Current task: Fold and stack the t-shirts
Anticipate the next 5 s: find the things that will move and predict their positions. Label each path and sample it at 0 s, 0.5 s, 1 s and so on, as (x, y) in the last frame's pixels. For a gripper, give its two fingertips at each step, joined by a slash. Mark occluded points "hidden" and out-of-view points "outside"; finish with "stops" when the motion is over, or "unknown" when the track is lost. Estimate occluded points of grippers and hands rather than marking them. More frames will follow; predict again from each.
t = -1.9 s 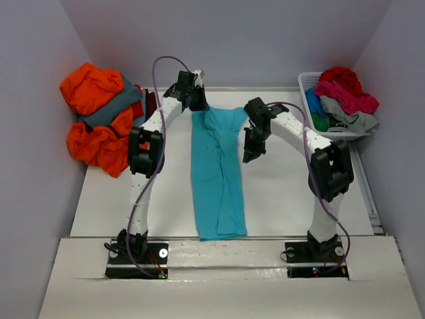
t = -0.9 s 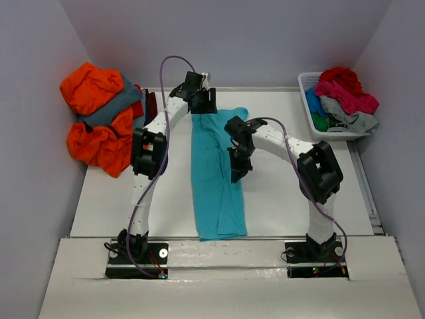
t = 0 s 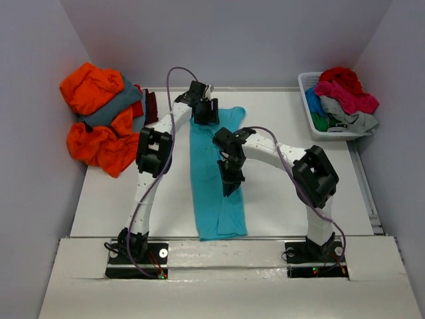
robot's left gripper: (208, 123)/(219, 123) (206, 123)/(217, 122) (205, 122)/(216, 121) (205, 122)/(216, 121) (205, 122)/(216, 121) (205, 122)/(215, 121) (204, 122)/(214, 121) (205, 122)/(215, 121) (204, 122)/(214, 122) (203, 123)/(214, 122) (199, 120)/(213, 119)
robot's right gripper: (225, 196)/(227, 196) (223, 214)/(227, 214) (218, 224)/(225, 223) (215, 226)/(222, 225) (216, 228)/(216, 228) (219, 230)/(219, 230) (218, 235)/(218, 235) (203, 225)/(222, 221) (221, 177)/(240, 180) (225, 153)/(242, 158) (232, 126)/(247, 132)

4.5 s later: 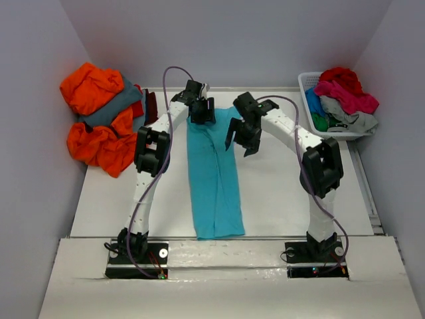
robot's left gripper: (203, 123)/(214, 122) (199, 119)/(213, 118) (193, 102)/(209, 101) (175, 118)/(192, 115) (177, 155)/(194, 150) (180, 185)/(197, 179) (184, 214)/(199, 207) (187, 228)/(201, 219) (188, 238)/(202, 228) (192, 238)/(204, 227) (196, 232)/(207, 221)
robot's right gripper: (228, 149)/(245, 155) (232, 126)/(247, 133) (241, 118)/(252, 126) (237, 118)/(247, 127) (245, 150)/(257, 158) (244, 189)/(257, 196) (243, 207)/(256, 215) (236, 216)/(248, 223) (233, 220)/(245, 229) stops

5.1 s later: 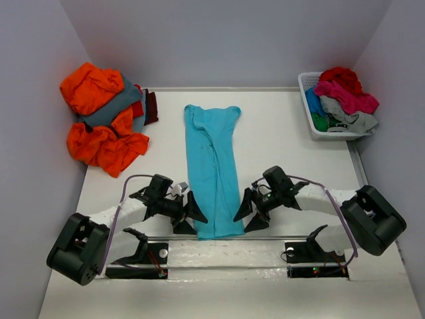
robot's left gripper: (196, 232)/(207, 221) (197, 230)/(208, 219) (198, 229)/(209, 219) (197, 232)/(208, 223) (200, 226)/(208, 217) (177, 212)/(193, 205) (176, 224)/(193, 217) (190, 226)/(207, 220) (193, 234)/(208, 227) (194, 238)/(204, 233) (195, 238)/(202, 234)
robot's right gripper: (233, 221)/(243, 231) (236, 211)/(250, 218) (244, 224)/(259, 230) (242, 227)/(257, 233) (240, 226)/(255, 233) (242, 226)/(256, 232) (240, 224)/(255, 231) (237, 222)/(252, 229) (233, 219)/(245, 226) (231, 219)/(240, 223) (234, 222)/(241, 226)

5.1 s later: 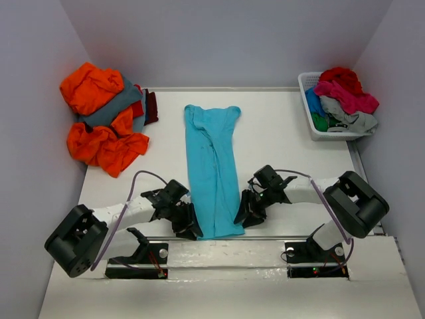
turquoise t-shirt: (213, 171) (213, 171) (213, 171) (213, 171) (215, 175) (217, 180) (217, 173) (216, 167) (216, 160) (216, 157) (216, 155)
robot's left gripper: (195, 238)/(202, 234) (196, 238)/(203, 234) (197, 237)/(202, 235) (198, 236)/(199, 236) (200, 227)/(201, 227) (205, 240)/(205, 240) (212, 226)/(212, 226) (205, 205)/(205, 205) (205, 183)/(205, 183) (201, 167)/(201, 167) (200, 164)/(200, 164)
robot's right gripper: (235, 223)/(242, 227) (235, 225)/(242, 229) (233, 228)/(239, 231) (235, 230)/(236, 230) (238, 231)/(238, 231) (242, 241)/(242, 241) (237, 230)/(237, 230) (234, 209)/(234, 209) (233, 183)/(233, 183) (233, 169)/(233, 169) (233, 165)/(233, 165)

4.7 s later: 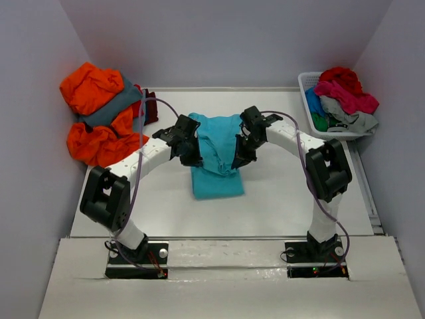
robot's left gripper: (201, 164)/(201, 164) (199, 164)/(199, 164) (197, 161)/(197, 161) (195, 160)/(197, 160) (193, 156)/(204, 153) (194, 152)/(206, 149) (192, 164)/(206, 162) (197, 176)/(210, 175) (203, 165)/(216, 164) (205, 157)/(218, 156) (195, 147)/(209, 145)
robot's right gripper: (233, 168)/(233, 168) (234, 164)/(234, 164) (233, 160)/(234, 160) (233, 155)/(238, 157) (232, 151)/(236, 153) (231, 146)/(235, 147) (240, 160)/(244, 161) (234, 171)/(238, 172) (230, 163)/(233, 164) (226, 157)/(229, 158) (229, 149)/(233, 150)

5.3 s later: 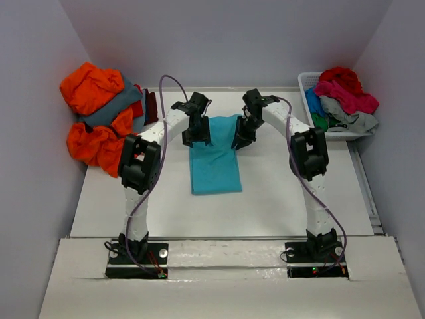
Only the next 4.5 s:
robot's left gripper: (193, 146)/(206, 145) (199, 150)/(213, 148) (209, 159)/(221, 157) (208, 163)/(220, 160) (199, 163)/(211, 159) (191, 162)/(203, 157) (185, 158)/(197, 154) (186, 187)/(200, 184) (187, 193)/(203, 188) (195, 192)/(210, 186)
robot's right gripper: (232, 148)/(235, 149) (230, 142)/(233, 143) (224, 153)/(227, 155) (224, 157)/(227, 159) (226, 156)/(229, 158) (230, 154)/(233, 155) (234, 148)/(239, 150) (242, 170)/(247, 173) (242, 181)/(249, 186) (241, 184)/(248, 189)

